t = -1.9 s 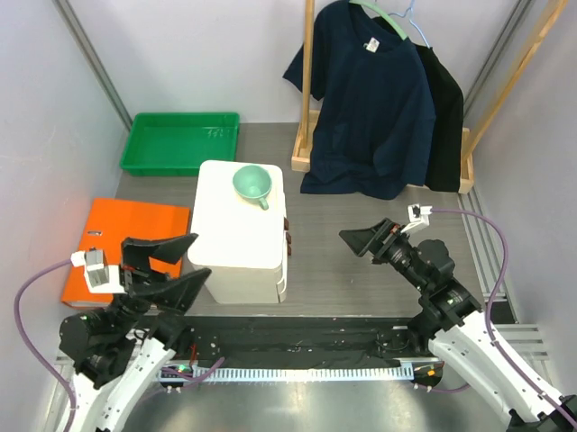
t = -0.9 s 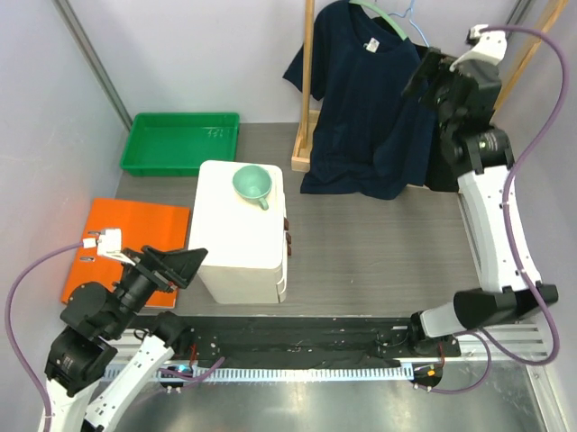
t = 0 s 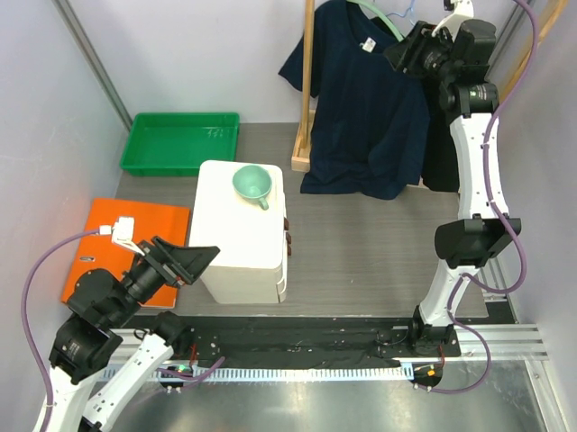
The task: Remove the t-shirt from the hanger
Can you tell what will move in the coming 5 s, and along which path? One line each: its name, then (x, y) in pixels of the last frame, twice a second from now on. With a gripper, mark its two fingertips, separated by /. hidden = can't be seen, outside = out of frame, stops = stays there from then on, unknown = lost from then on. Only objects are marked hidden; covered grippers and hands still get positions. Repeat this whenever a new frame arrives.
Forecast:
navy t-shirt: (362, 104) (347, 104) (345, 106) (349, 111) (366, 130) (380, 186) (380, 227) (379, 232) (362, 213) (343, 193) (336, 187)
mint green hanger: (368, 25) (354, 25) (352, 26) (362, 27) (389, 55) (398, 124) (381, 168) (370, 174) (359, 161) (339, 138) (327, 128)
robot's left gripper: (204, 247)/(219, 245) (228, 236)/(239, 229) (252, 207)/(262, 198) (263, 193)/(272, 185) (282, 172)/(290, 164) (337, 170)/(343, 166) (387, 186)/(397, 186) (394, 179)/(405, 176) (404, 179)/(404, 179) (385, 154)/(386, 154) (373, 133)/(374, 133)
robot's right gripper: (385, 52)/(399, 53) (365, 58)/(370, 57) (355, 61)/(361, 61) (369, 56)/(375, 56) (390, 82)/(396, 83) (409, 164)/(415, 164) (391, 207)/(396, 207) (388, 210)/(392, 209) (375, 216)/(390, 212) (374, 220)/(399, 213) (373, 221)/(381, 219)

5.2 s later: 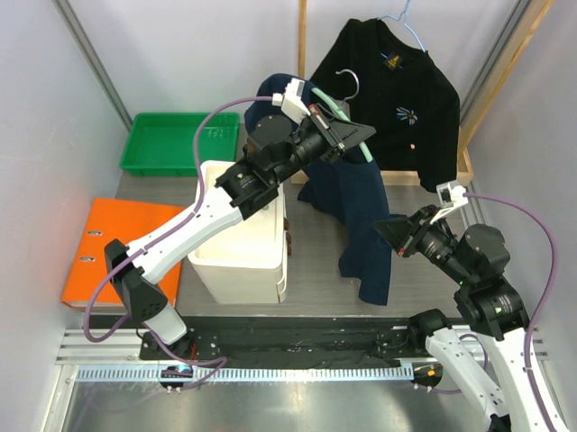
navy t-shirt: (335, 187) (350, 203) (345, 195) (330, 170) (334, 175) (347, 186) (356, 195) (365, 196) (366, 190) (341, 174) (343, 176)
mint green hanger: (325, 126) (332, 153) (318, 139) (305, 114) (308, 117) (312, 128) (315, 135) (332, 133) (346, 126) (343, 123) (360, 144)
robot's left gripper: (372, 129)/(372, 128) (364, 142)/(364, 141) (349, 129)/(349, 129) (339, 98)/(339, 97) (341, 106)/(341, 106) (335, 114)/(335, 113) (330, 108)/(330, 107) (340, 95)/(340, 94) (342, 85)/(342, 84) (367, 101)/(367, 100) (397, 147)/(398, 147)
robot's right gripper: (377, 220)/(378, 220) (397, 228)/(399, 228) (379, 221)/(391, 219) (367, 220)/(388, 214) (384, 204)/(385, 204) (433, 217)/(434, 217) (450, 243)/(450, 243) (456, 248)/(456, 248) (448, 238)/(449, 239) (402, 225)/(429, 232) (381, 212)/(405, 205)

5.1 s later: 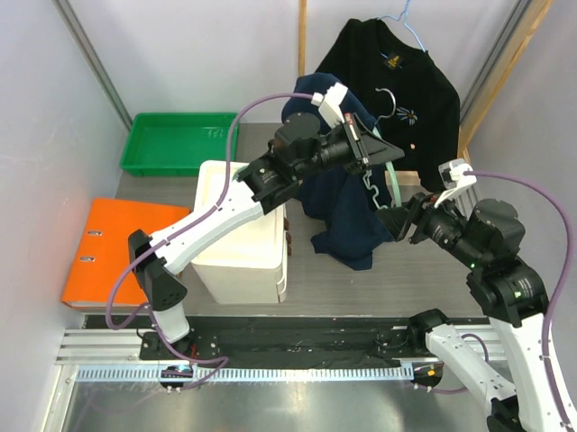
navy t-shirt: (343, 176) (347, 186) (350, 199) (349, 198) (348, 199) (346, 199) (338, 195) (336, 200) (343, 215) (343, 223) (343, 224)
mint green hanger: (364, 149) (379, 170) (387, 186) (386, 188) (386, 191) (388, 199) (399, 213) (397, 189) (364, 119) (353, 56) (358, 42)
robot's left gripper: (401, 152)/(402, 152) (405, 168)/(409, 167) (348, 174)/(363, 177) (345, 168)/(366, 180) (356, 157)/(378, 170) (363, 151)/(364, 152) (316, 116)/(317, 116) (326, 142)/(326, 142) (335, 169)/(335, 169) (338, 189)/(338, 189) (338, 190)/(338, 190)
robot's right gripper: (378, 210)/(395, 205) (379, 206)/(382, 205) (385, 209)/(389, 209) (384, 211)/(386, 211) (381, 214)/(384, 213) (385, 223)/(388, 222) (406, 265)/(409, 262) (415, 237)/(418, 236) (363, 144)/(366, 145) (348, 71)/(351, 72) (357, 49)/(359, 51)

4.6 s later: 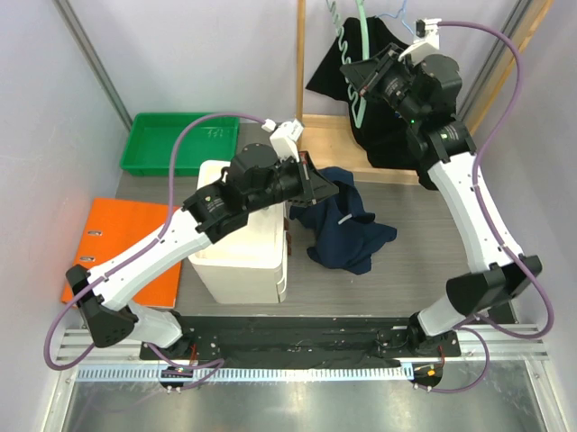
navy t-shirt: (343, 223) (343, 224) (343, 225) (343, 225) (344, 226) (344, 228) (344, 224) (343, 221) (352, 230) (364, 229) (374, 220)
mint green hanger: (352, 50) (358, 41) (362, 38) (362, 41) (361, 43) (358, 46) (370, 50) (383, 52) (388, 52) stops
robot's left gripper: (337, 189)/(338, 189) (338, 190)/(338, 190) (340, 194)/(340, 194) (342, 197)/(343, 197) (344, 199)/(345, 199) (347, 202)/(347, 202) (345, 200)/(346, 201) (358, 155)/(359, 155) (398, 159)/(398, 159) (430, 185)/(431, 186) (337, 185)/(359, 207)
robot's right gripper: (347, 67)/(350, 68) (357, 46)/(358, 48) (354, 38)/(354, 41) (358, 41)/(358, 43) (359, 43)/(359, 46) (356, 46)/(356, 49) (370, 83)/(380, 101) (369, 203)/(391, 200) (362, 216)/(379, 199) (369, 200)/(369, 199) (381, 181)/(381, 181)

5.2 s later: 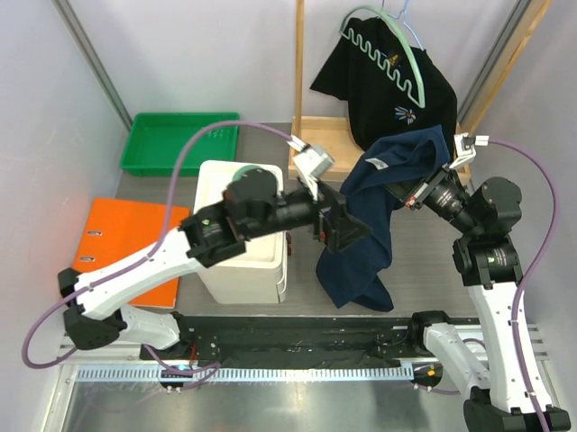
navy t-shirt: (379, 212) (400, 189) (400, 192) (320, 100) (218, 80) (163, 94) (182, 115) (193, 117) (186, 130) (179, 142) (184, 142)
robot's left gripper: (348, 201)/(371, 228) (375, 194)/(400, 218) (388, 185)/(389, 185) (333, 56)/(334, 56) (215, 44)/(216, 43) (165, 68)/(166, 67) (174, 98)/(174, 97) (185, 103)/(186, 102) (170, 130)/(171, 130) (171, 156)/(171, 155) (203, 128)/(203, 127)
robot's right gripper: (376, 175)/(376, 175) (388, 168)/(388, 168) (389, 171)/(391, 173) (397, 202)/(414, 211) (392, 197)/(410, 207) (379, 194)/(396, 202) (372, 194)/(389, 202) (368, 196)/(385, 204) stops

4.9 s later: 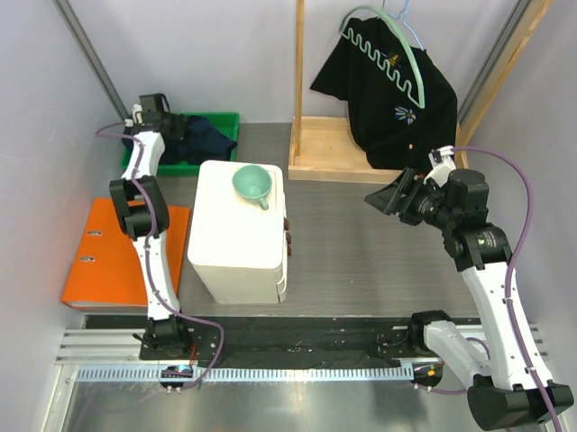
robot's left gripper: (190, 126)/(190, 125) (199, 146)/(199, 145) (183, 150)/(183, 127) (186, 164)/(180, 142) (204, 135)/(195, 119) (255, 154)/(264, 154) (344, 255)/(361, 273) (318, 256)/(334, 275) (309, 257)/(326, 276) (315, 258)/(332, 276) (319, 259)/(338, 276)
robot's right gripper: (368, 198)/(385, 205) (367, 200)/(384, 207) (367, 201)/(383, 207) (368, 200)/(385, 206) (369, 199)/(386, 206) (374, 195)/(393, 202) (438, 139)/(464, 153) (454, 67)/(484, 77) (426, 64)/(444, 63) (415, 69)/(426, 68) (402, 66)/(403, 66)

